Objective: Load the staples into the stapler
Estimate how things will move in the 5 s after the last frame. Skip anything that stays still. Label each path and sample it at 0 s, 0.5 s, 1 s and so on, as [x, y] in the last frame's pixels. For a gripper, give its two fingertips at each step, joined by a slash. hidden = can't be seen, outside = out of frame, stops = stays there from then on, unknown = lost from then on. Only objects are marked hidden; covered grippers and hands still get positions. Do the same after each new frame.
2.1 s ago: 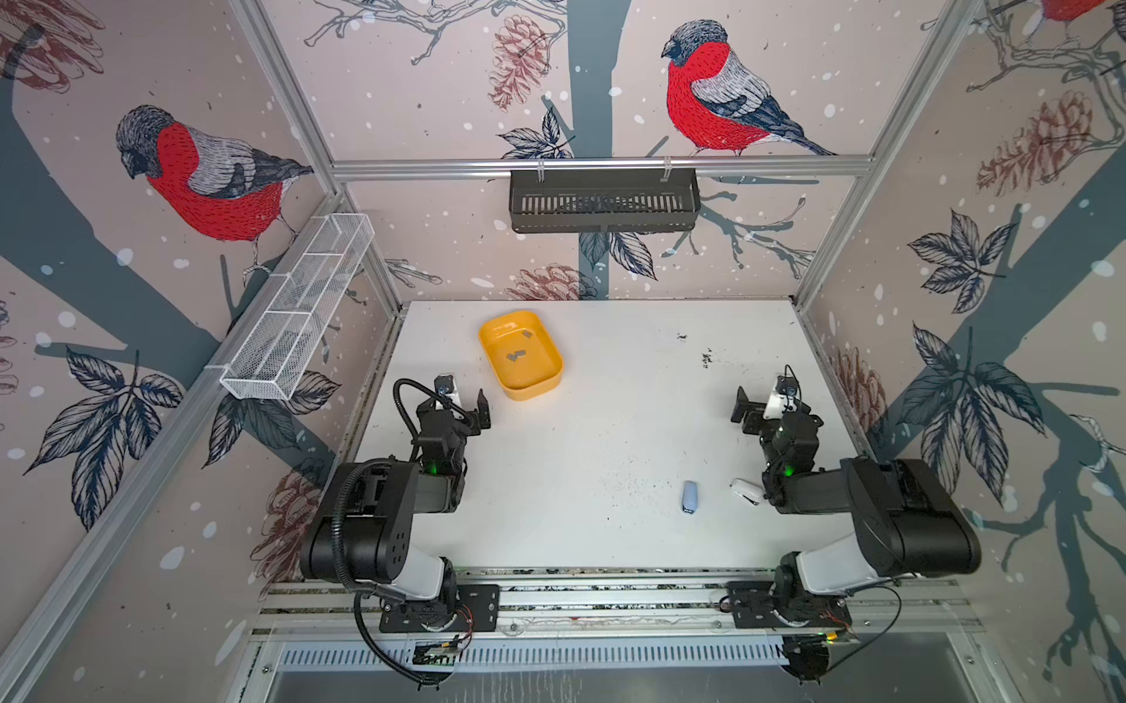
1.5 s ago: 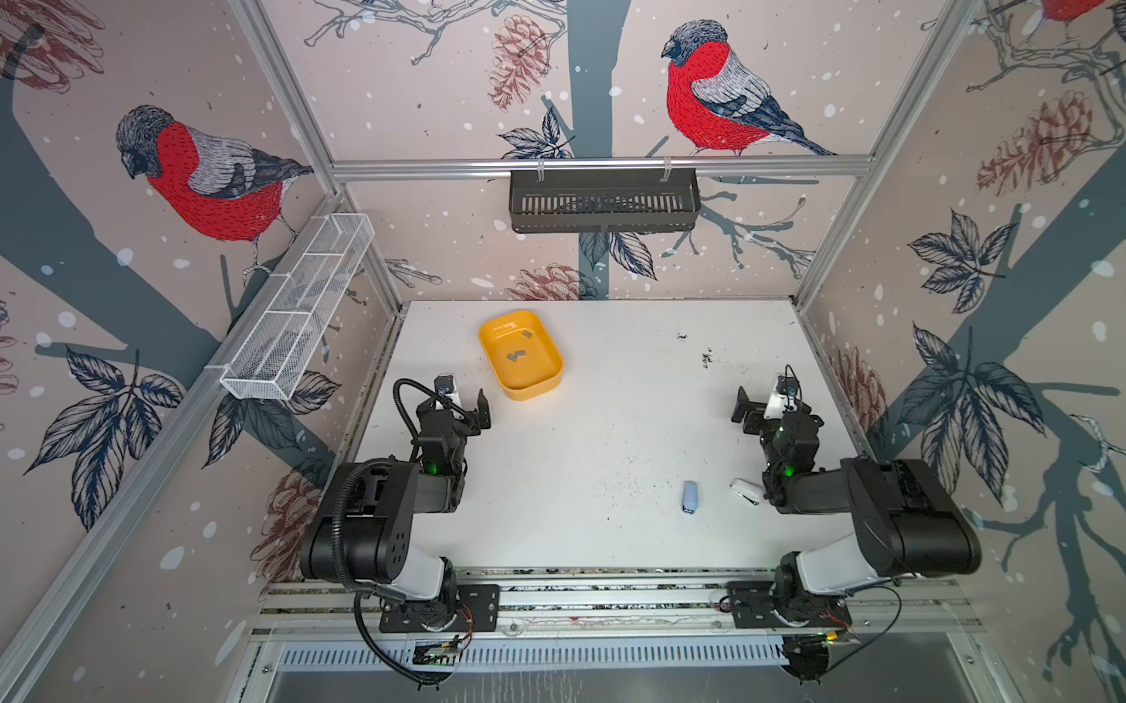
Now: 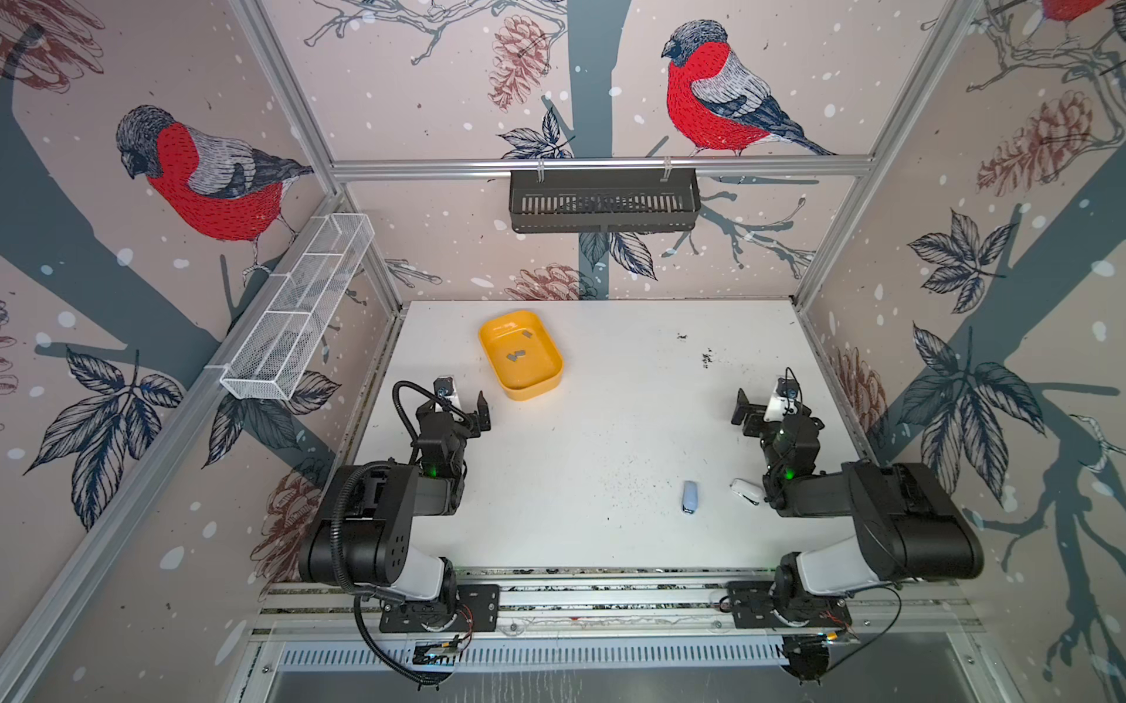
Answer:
robot's left gripper: [437, 397]/[480, 393] [434, 395]/[478, 391] [432, 391]/[477, 386] [456, 381]/[501, 379] [523, 380]/[566, 394] [564, 419]/[597, 453] [553, 436]/[583, 475] [551, 435]/[583, 473] [541, 428]/[577, 464] [519, 417]/[560, 445] [518, 416]/[559, 442]
robot's right gripper: [740, 392]/[785, 397] [743, 389]/[789, 394] [741, 381]/[788, 387] [731, 380]/[777, 386] [682, 420]/[724, 425] [678, 455]/[717, 462] [679, 482]/[704, 487] [679, 493]/[694, 494] [635, 491]/[646, 487] [596, 502]/[606, 495] [602, 512]/[622, 497]

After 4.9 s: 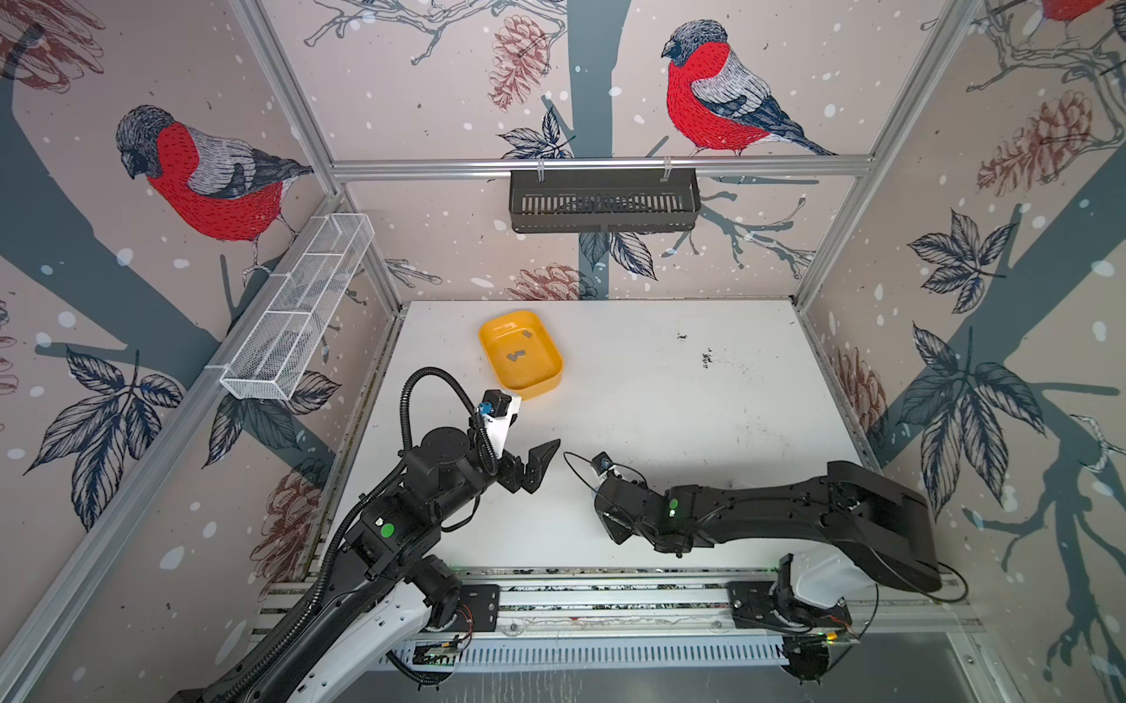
small blue stapler: hidden [603, 497] [603, 497] [603, 497] [603, 497] hidden hidden hidden hidden [600, 466] [596, 448]
robot's left gripper: [517, 416]/[558, 441] [532, 423]/[568, 450] [569, 449]/[599, 475] [585, 468]/[605, 494] [599, 474]/[613, 496] [606, 482]/[617, 500] [607, 493]/[616, 509] [608, 494]/[616, 508] [611, 489]/[618, 499] [600, 460]/[609, 467] [595, 443]/[605, 451]
robot's right gripper: [599, 511]/[619, 496] [619, 503]/[640, 491] [644, 491]/[666, 484] [663, 479]/[683, 470] [651, 490]/[679, 473] [655, 485]/[686, 470] [656, 484]/[688, 469] [656, 484]/[688, 470] [658, 479]/[692, 468] [660, 442]/[685, 444] [627, 436]/[644, 435]

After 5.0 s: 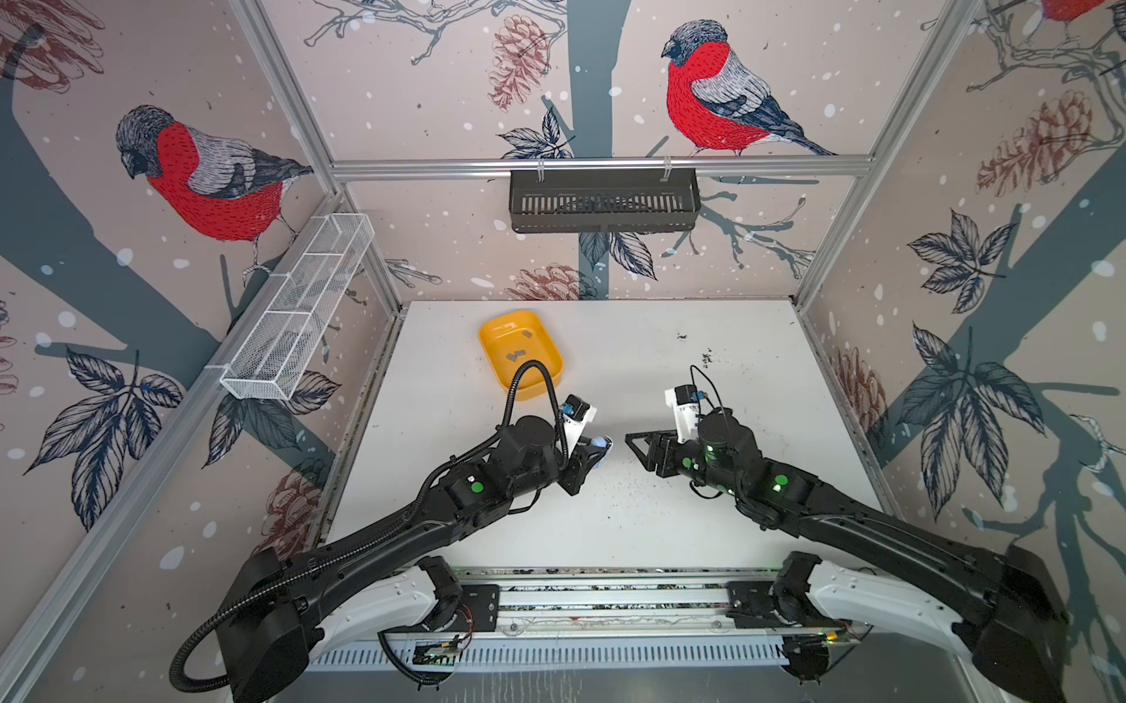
robot's left gripper: [595, 443]/[604, 451] [608, 442]/[616, 450] [612, 438]/[621, 446] [610, 436]/[618, 443] [609, 432]/[617, 441] [610, 438]/[618, 447] [610, 440]/[618, 449] [607, 433]/[615, 442] [605, 425]/[613, 433] stops
robot's right gripper: [627, 437]/[645, 436] [625, 416]/[645, 417] [617, 421]/[635, 420] [621, 423]/[640, 422] [635, 418]/[655, 416] [628, 440]/[645, 429] [622, 438]/[638, 430] [620, 445]/[638, 438] [620, 445]/[639, 431] [626, 459]/[636, 434] [629, 468]/[636, 440]

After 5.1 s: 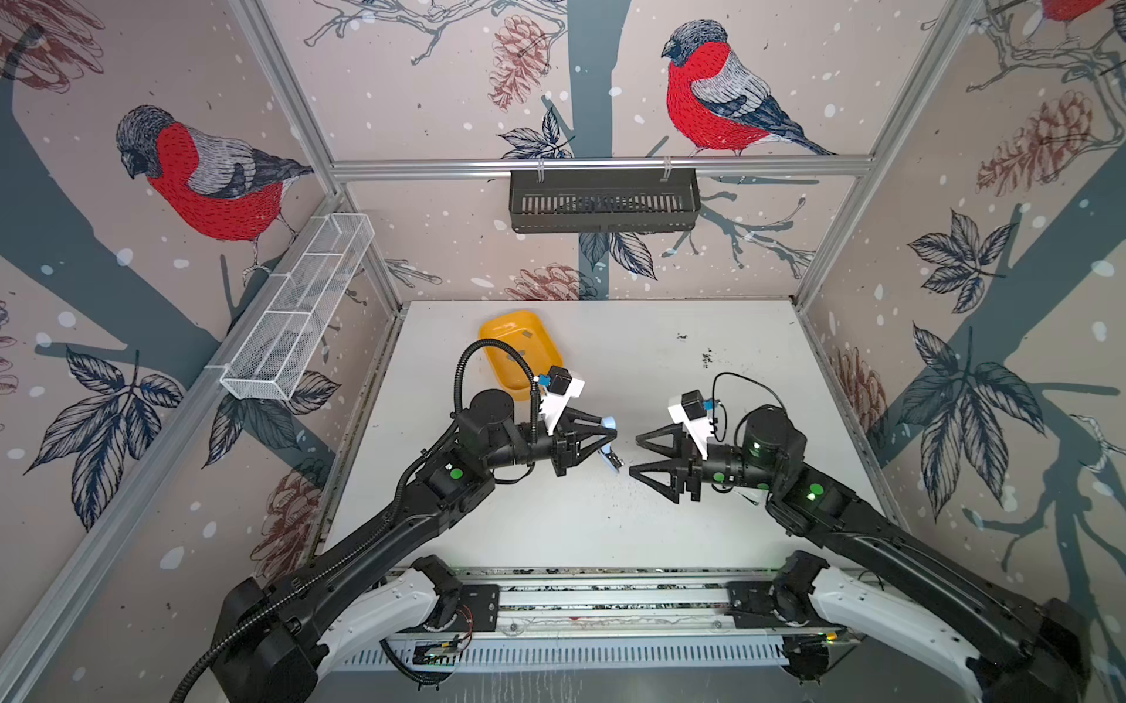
small blue stapler: [609, 443] [608, 451] [608, 459] [607, 467] [609, 470] [610, 469] [616, 457] [609, 469] hidden hidden [605, 482]
robot's left gripper: [610, 424]/[615, 433] [607, 429]/[611, 438] [610, 445]/[613, 456] [611, 451]/[613, 463] [614, 454]/[616, 465] [607, 439]/[615, 463] [538, 419]/[571, 450] [537, 424]/[567, 463] [543, 428]/[571, 469] stops
robot's right gripper: [630, 470]/[636, 441] [633, 476]/[637, 445] [621, 489]/[621, 458] [607, 493]/[606, 467] [602, 489]/[602, 473] [601, 477]/[602, 467] [609, 459]/[616, 452] [600, 480]/[608, 475] [600, 485]/[609, 480] [597, 488]/[612, 480] [622, 479]/[644, 471]

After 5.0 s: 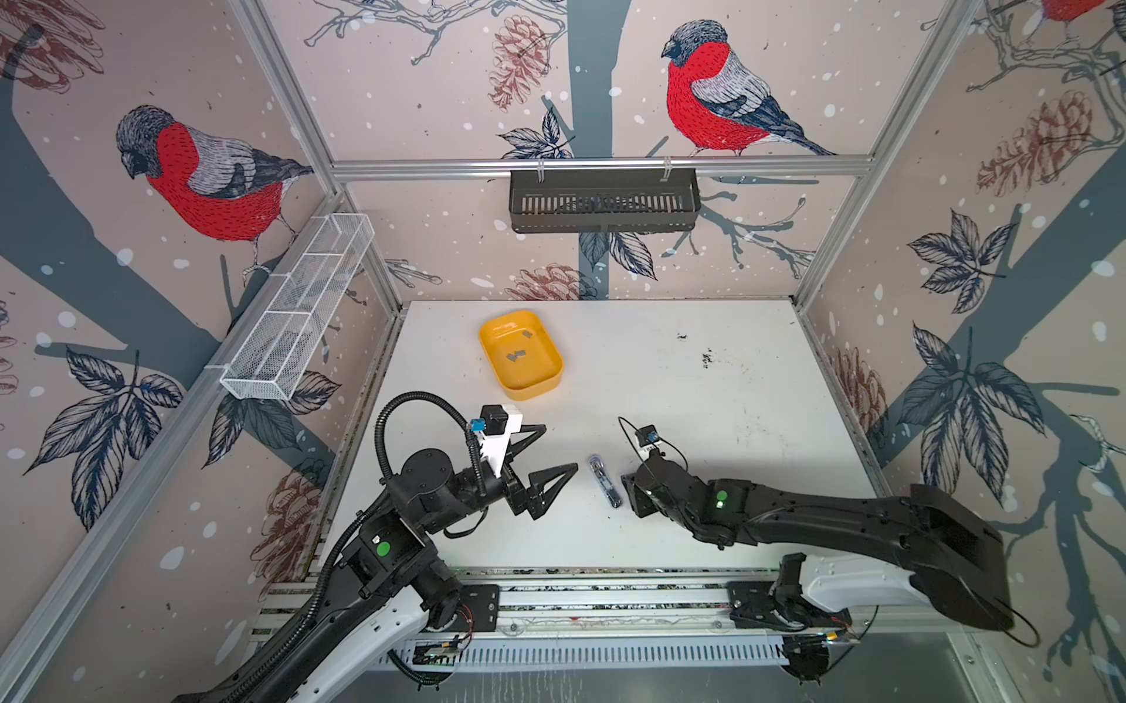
robot's left gripper: [546, 428]/[577, 465] [550, 428]/[582, 460] [553, 429]/[584, 461] [553, 429]/[584, 462] [554, 430]/[584, 462] [554, 430]/[584, 462] [556, 431]/[587, 463] [559, 431]/[589, 461] [561, 432]/[591, 461] [565, 438]/[595, 468] [568, 440]/[597, 470]
robot's right gripper: [622, 479]/[643, 471] [697, 467]/[725, 475] [726, 463]/[760, 485] [732, 469]/[763, 493] [699, 470]/[726, 483] [664, 463]/[680, 465] [676, 448]/[706, 452] [673, 451]/[704, 450] [659, 459]/[686, 454] [663, 460]/[683, 459] [645, 468]/[655, 466]

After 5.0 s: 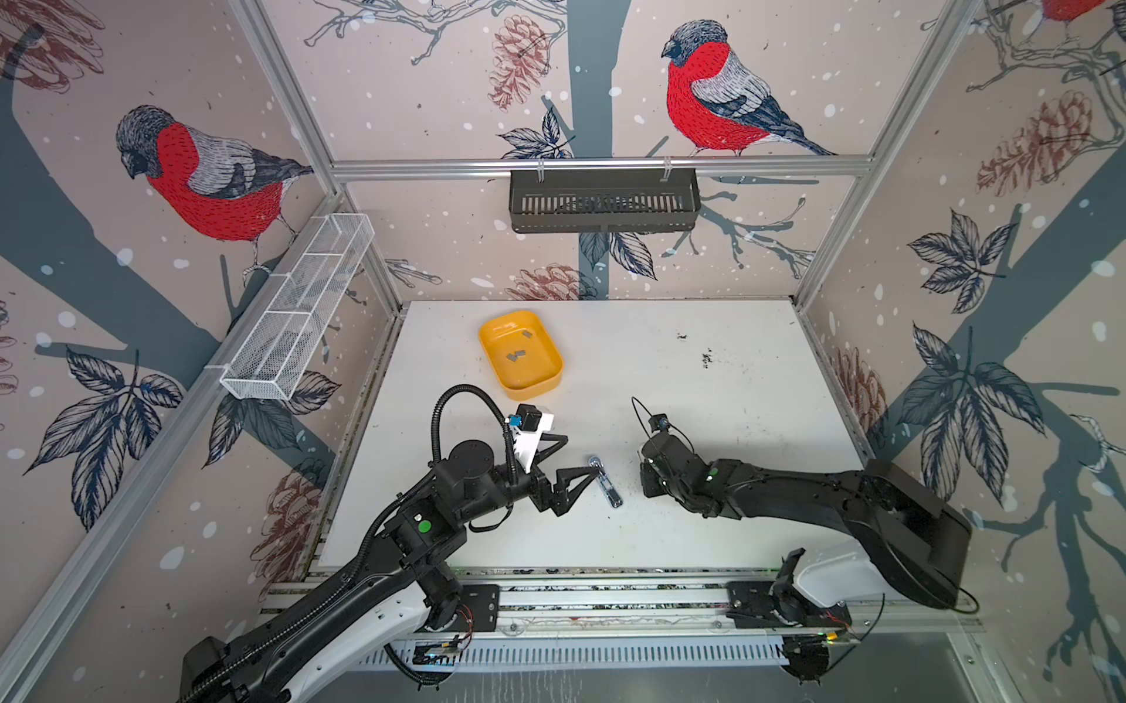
robot's left gripper: [568, 439]/[598, 469] [573, 436]/[607, 454] [610, 435]/[646, 442] [629, 441]/[658, 444] [631, 450]/[657, 453] [633, 451]/[650, 453] [632, 452]/[646, 454] [631, 449]/[643, 452] [620, 447]/[632, 452] [631, 452]/[641, 461] [642, 452]/[651, 461]
robot's right gripper: [643, 468]/[653, 466] [636, 465]/[660, 462] [668, 451]/[707, 451] [674, 466]/[711, 460] [680, 465]/[717, 460] [680, 466]/[717, 461] [681, 465]/[718, 461] [682, 464]/[719, 460] [678, 453]/[715, 455] [663, 437]/[692, 440] [649, 438]/[678, 440]

